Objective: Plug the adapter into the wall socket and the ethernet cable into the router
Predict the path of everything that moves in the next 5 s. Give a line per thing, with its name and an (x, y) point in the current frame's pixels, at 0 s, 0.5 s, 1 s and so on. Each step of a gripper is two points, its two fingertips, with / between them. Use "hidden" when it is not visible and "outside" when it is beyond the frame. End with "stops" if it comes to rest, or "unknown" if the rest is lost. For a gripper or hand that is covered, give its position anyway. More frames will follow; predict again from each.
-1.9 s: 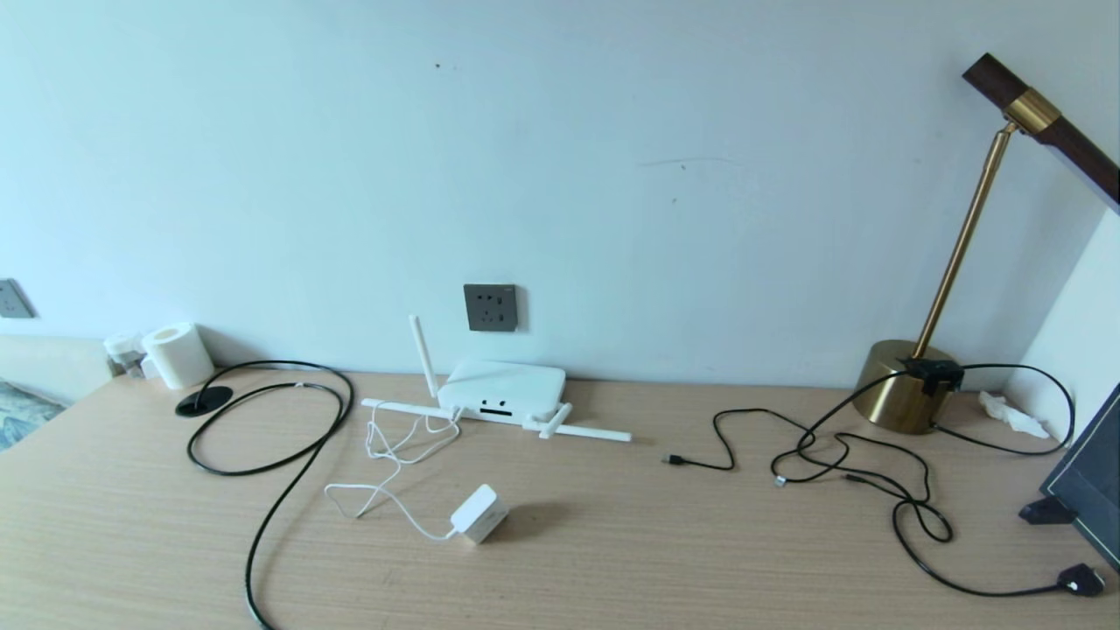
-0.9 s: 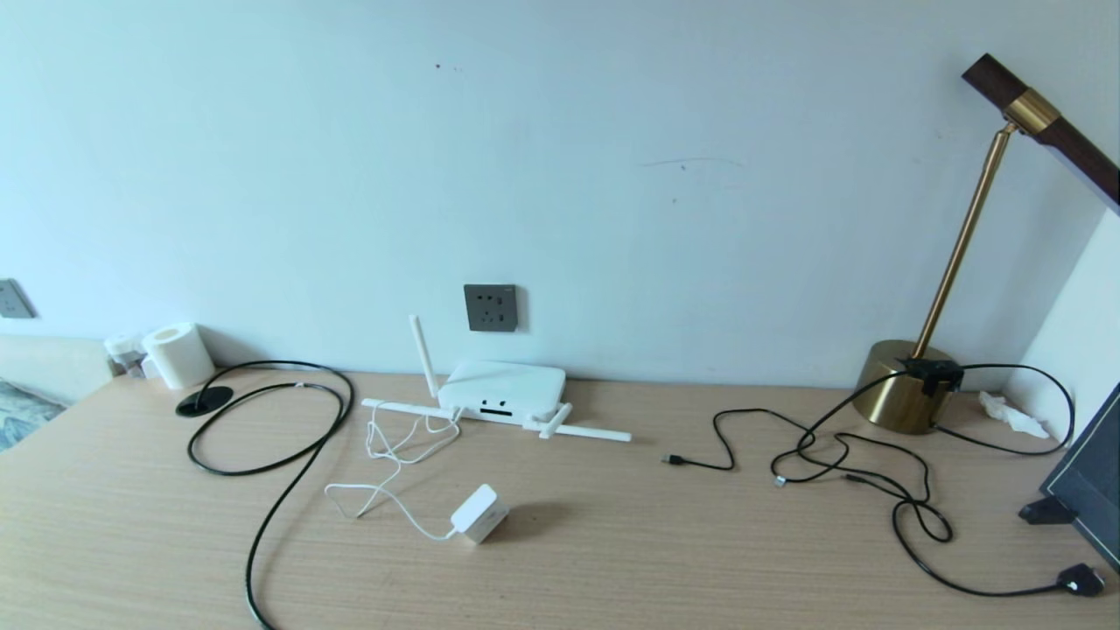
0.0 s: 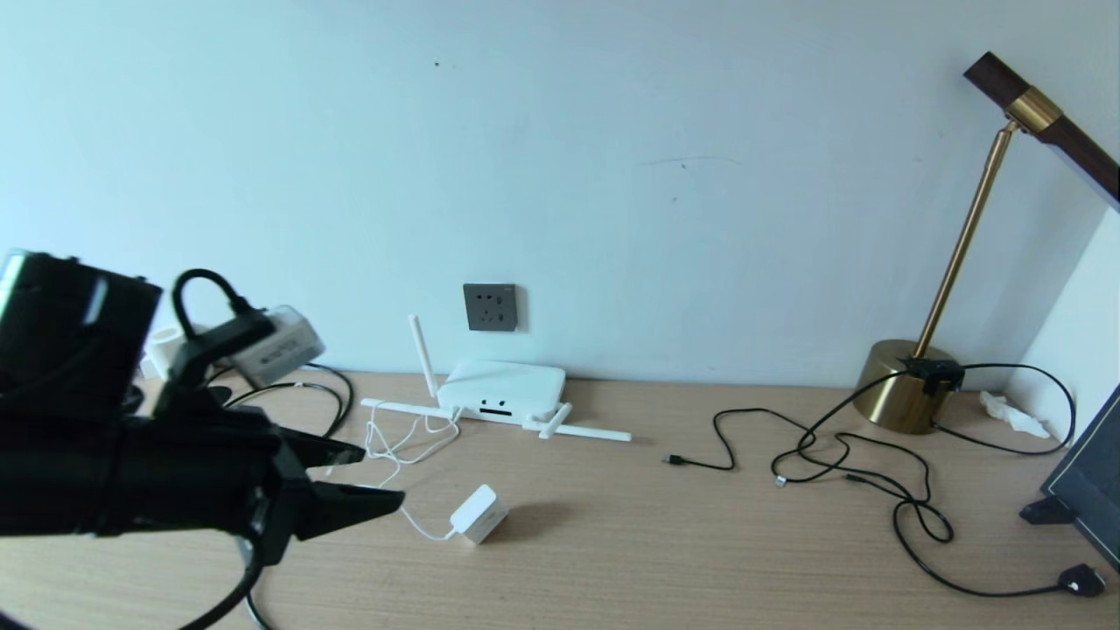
white power adapter: (479, 515) (479, 515) (479, 515) (479, 515) (479, 515) (479, 515) (479, 515) (479, 515) (479, 515) (477, 509) (485, 483)
robot's left gripper: (352, 453)/(394, 494) (428, 477)/(469, 536) (451, 479)/(491, 541) (453, 486)/(489, 551) (449, 482)/(484, 548) (448, 477)/(482, 543) (451, 475)/(486, 540) (455, 466)/(491, 530) (461, 477)/(486, 521) (470, 502)/(479, 519) (479, 472)/(491, 487)

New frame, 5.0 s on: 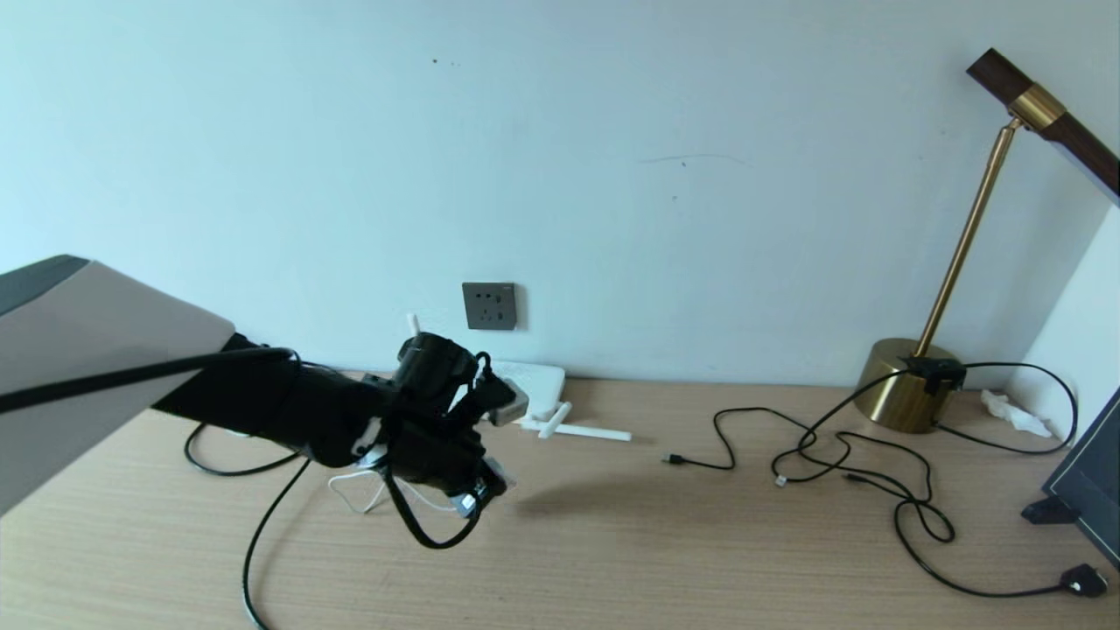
white power adapter: (485, 483) (479, 444) (474, 404) (467, 365) (461, 352) (464, 353) (467, 351) (466, 343) (460, 343) (456, 344) (450, 338)
robot's left gripper: (479, 472)/(491, 487) (464, 429)/(482, 438) (460, 389)/(479, 396) (461, 353)/(480, 357) (452, 344)/(471, 345) (456, 350)/(474, 350) (460, 349)/(478, 350) (458, 340)/(476, 340) (451, 337)/(470, 338) (449, 340)/(467, 341) (442, 333)/(461, 334)

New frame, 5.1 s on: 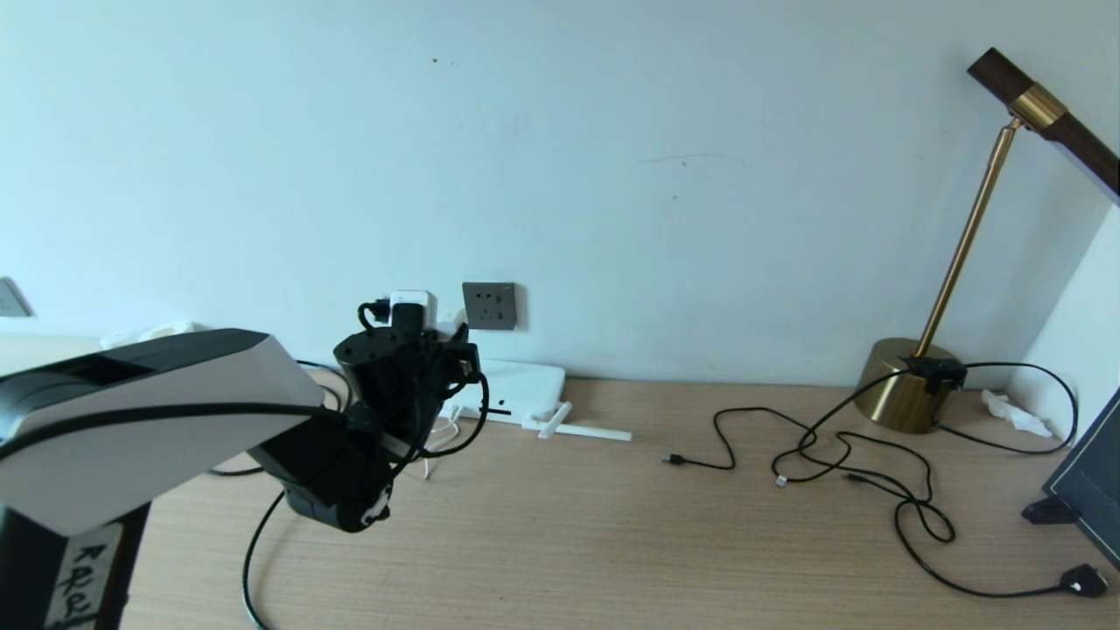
white power adapter: (448, 336) (443, 343) (441, 348) (441, 348) (444, 339) (456, 331) (470, 324) (473, 321) stops
robot's left gripper: (440, 330)/(459, 332) (435, 338)/(454, 339) (434, 344)/(453, 345) (433, 342)/(452, 343) (435, 333)/(454, 333) (451, 326)/(468, 327) (461, 320)/(478, 321) stops

